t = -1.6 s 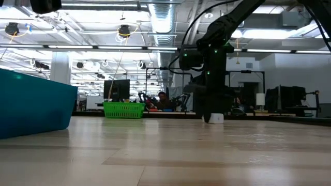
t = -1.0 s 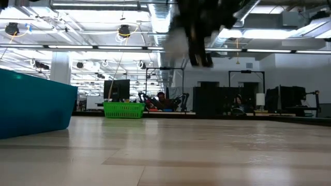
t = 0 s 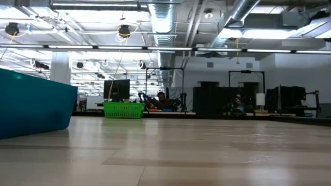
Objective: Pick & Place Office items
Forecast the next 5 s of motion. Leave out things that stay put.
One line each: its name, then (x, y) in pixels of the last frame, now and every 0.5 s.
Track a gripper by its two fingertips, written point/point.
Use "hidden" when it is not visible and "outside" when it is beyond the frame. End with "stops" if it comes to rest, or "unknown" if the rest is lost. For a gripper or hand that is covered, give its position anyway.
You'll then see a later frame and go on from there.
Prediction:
robot's left gripper: outside outside outside outside outside outside outside outside (10, 84)/(5, 75) (48, 46)/(44, 27) (60, 32)/(54, 8)
robot's right gripper: outside outside outside outside outside outside outside (158, 14)/(171, 38) (244, 56)/(255, 64) outside outside/(325, 92)

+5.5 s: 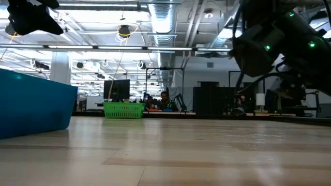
robot's left gripper: (61, 31)/(56, 6) (62, 28)/(57, 1) (61, 26)/outside (57, 27)/outside (60, 8)/outside outside outside outside outside outside outside
robot's right gripper: outside outside outside (265, 77)/(264, 83) outside outside outside outside outside stops

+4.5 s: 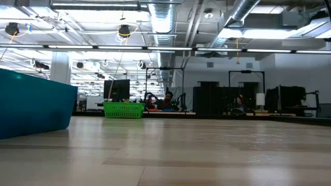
robot's left gripper: outside outside outside outside outside outside outside outside outside outside (33, 9)/outside

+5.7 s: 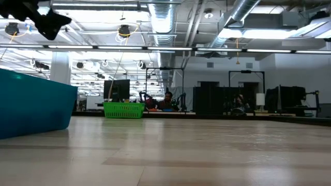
robot's left gripper: (70, 18)/outside (73, 36)/(57, 18) (78, 51)/(63, 37) (86, 50)/(72, 36) (87, 52)/(73, 36) (88, 44)/(74, 26) stops
robot's right gripper: outside outside outside outside outside outside outside outside (278, 13)/(257, 35) (288, 22)/(266, 41) (284, 33)/(264, 50)

